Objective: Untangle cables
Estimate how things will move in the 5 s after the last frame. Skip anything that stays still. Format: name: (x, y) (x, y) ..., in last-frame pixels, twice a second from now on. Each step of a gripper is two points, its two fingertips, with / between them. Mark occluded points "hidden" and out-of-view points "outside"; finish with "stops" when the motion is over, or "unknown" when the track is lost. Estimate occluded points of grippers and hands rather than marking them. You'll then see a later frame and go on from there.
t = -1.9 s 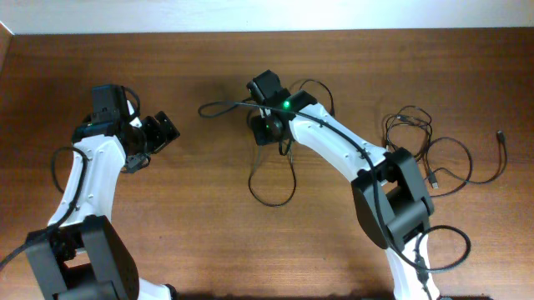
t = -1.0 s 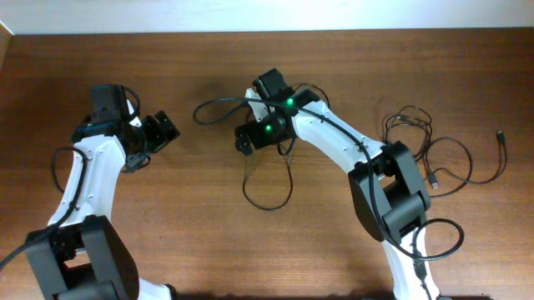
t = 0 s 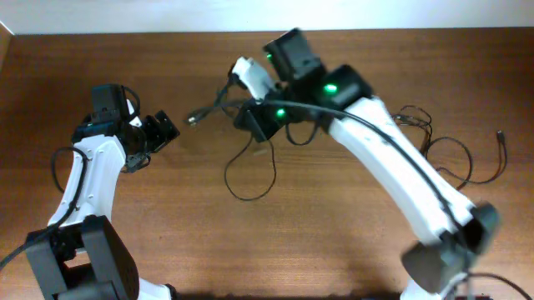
thin black cable: (246, 150) (313, 147) (355, 151) (395, 148) (399, 143) stops
robot's right gripper: (236, 124)/(236, 124) (304, 110)/(304, 110) (361, 127)/(361, 127) (411, 139)/(411, 139) (398, 121)/(437, 131) (376, 108)/(421, 113) (365, 156)/(403, 163) (365, 155)/(403, 163) (365, 155)/(403, 163) (372, 141)/(413, 149) (391, 146)/(437, 155)

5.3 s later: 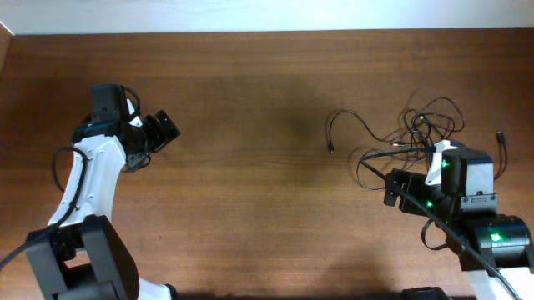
robot's right gripper: (387, 178)/(432, 186) (408, 191)/(457, 197) (433, 208)/(484, 218) (409, 223)/(454, 234) (415, 225)/(461, 235) (426, 172)/(488, 170) (385, 182)/(430, 178) stops

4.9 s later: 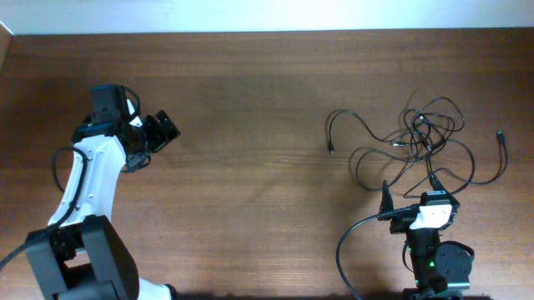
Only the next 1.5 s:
robot's left gripper: (146, 155)/(175, 130) (201, 152)/(236, 138) (289, 138)/(326, 153) (283, 144)/(314, 170)

